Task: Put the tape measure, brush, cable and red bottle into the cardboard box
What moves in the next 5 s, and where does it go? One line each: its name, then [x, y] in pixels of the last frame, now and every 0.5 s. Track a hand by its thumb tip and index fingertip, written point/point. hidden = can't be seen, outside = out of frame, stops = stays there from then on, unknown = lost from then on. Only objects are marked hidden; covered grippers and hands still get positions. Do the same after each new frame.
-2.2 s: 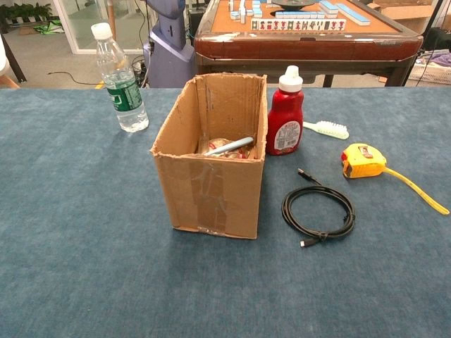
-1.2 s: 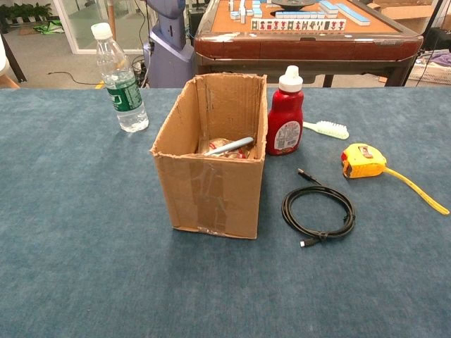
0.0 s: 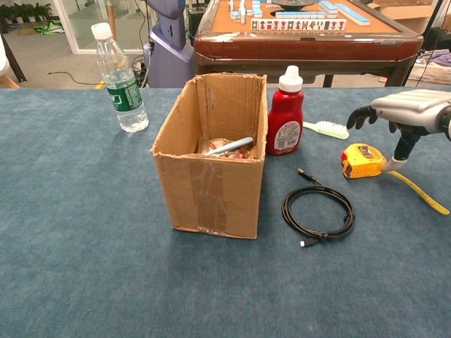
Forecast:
yellow tape measure: [364, 161] [365, 163] [363, 161] [357, 123] [348, 62] [256, 56] [211, 98] [225, 129] [236, 139] stops
five-fingered robot hand: [383, 169]/[349, 127] [368, 179]/[339, 140] [363, 178]/[341, 146] [356, 142]/[337, 109] [347, 87]/[325, 46] [257, 82]/[235, 39] [212, 110]/[173, 48] [238, 86]/[207, 16] [317, 36]/[290, 0] [391, 14]/[367, 0] [400, 50]/[380, 41]

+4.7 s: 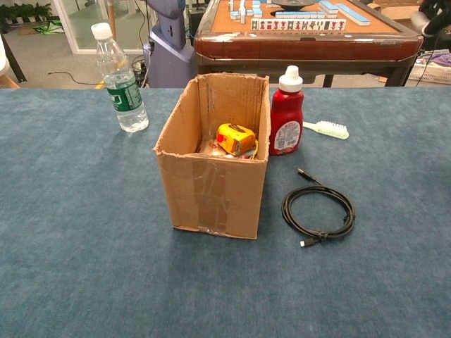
pale green brush: [319, 127] [319, 127] [319, 127] [319, 127] [321, 129] [327, 134] [332, 144] [333, 146] [335, 148] [348, 157] [380, 178]
five-fingered robot hand: [413, 15]/[391, 0] [391, 73]/[372, 69] [350, 105]/[333, 104] [335, 115]/[320, 116] [332, 122]/[317, 123] [341, 128]/[324, 129] [351, 136]/[331, 138] [348, 134]/[326, 135] [352, 140]/[329, 142] [370, 155]/[344, 155] [407, 174]/[375, 174]

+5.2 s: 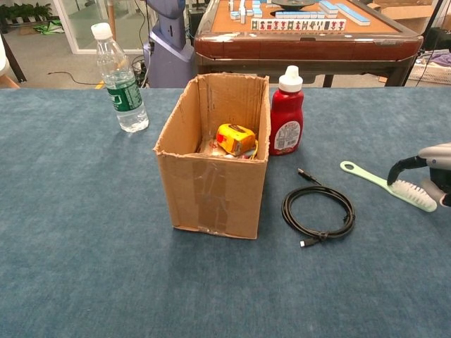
pale green brush: [395, 188] [397, 189] [397, 189] [397, 188] [397, 184] [406, 179] [409, 175] [405, 170] stops
five-fingered robot hand: [424, 182]/[390, 184] [441, 170]/[402, 168] [450, 194]/[407, 192] [450, 212]/[416, 207] [450, 204]/[427, 199] [450, 192]/[445, 185] [450, 177]/[446, 170] [450, 165]/[435, 157] [450, 157]/[437, 139] [440, 157]/[428, 129] [421, 169]/[404, 142]

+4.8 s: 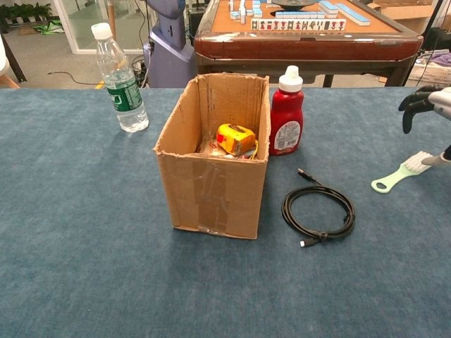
pale green brush: [405, 170] [405, 170] [405, 170] [405, 170] [405, 170] [404, 171] [403, 170] [399, 160] [395, 147] [397, 143] [398, 141]
five-fingered robot hand: [423, 162]/[407, 132] [417, 180]/[399, 157] [412, 179]/[397, 164] [405, 178]/[392, 167] [405, 180]/[395, 172] [403, 179]/[394, 173] [403, 177]/[394, 170] [398, 166]/[389, 157] [393, 151]/[387, 145] [394, 145]/[389, 143] [394, 144]/[390, 142]

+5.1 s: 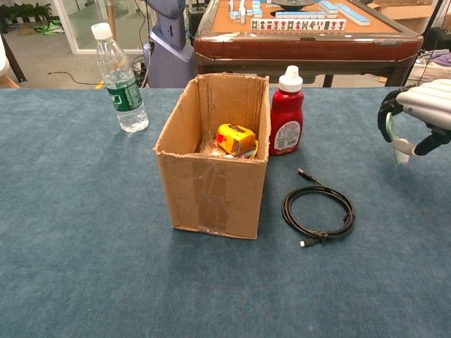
pale green brush: [397, 140] [393, 132] [374, 94] [324, 48] [250, 56] [213, 84] [211, 132] [211, 151] stops
five-fingered robot hand: [393, 143]/[389, 141] [389, 135]/[385, 132] [370, 96]/[366, 94] [320, 55]/[316, 51] [247, 63]/[241, 57] [227, 72]/[213, 54] [268, 71]/[233, 24] [351, 96]/[315, 49] [371, 151]/[356, 131] [369, 203]/[354, 189] [375, 220]/[359, 208]

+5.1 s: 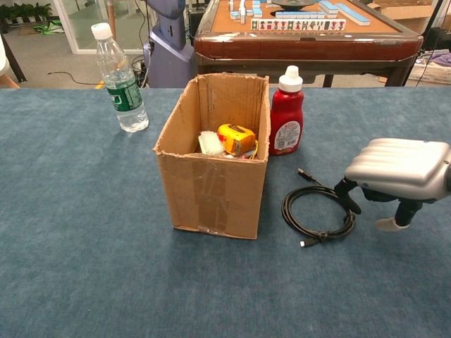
coiled black cable: [319, 211] [319, 211] [320, 211] [323, 215] [323, 213] [325, 194] [333, 169] [323, 113] [270, 68] [227, 85] [230, 127]
five-fingered robot hand: [376, 224]/[359, 212] [368, 225]/[350, 212] [364, 224]/[350, 213] [361, 222]/[339, 209] [362, 219]/[351, 212] [359, 207]/[352, 203] [355, 155]/[349, 149] [339, 89]/[334, 81] [282, 44]/[278, 35] [247, 55]/[237, 37] [271, 46]/[243, 0]

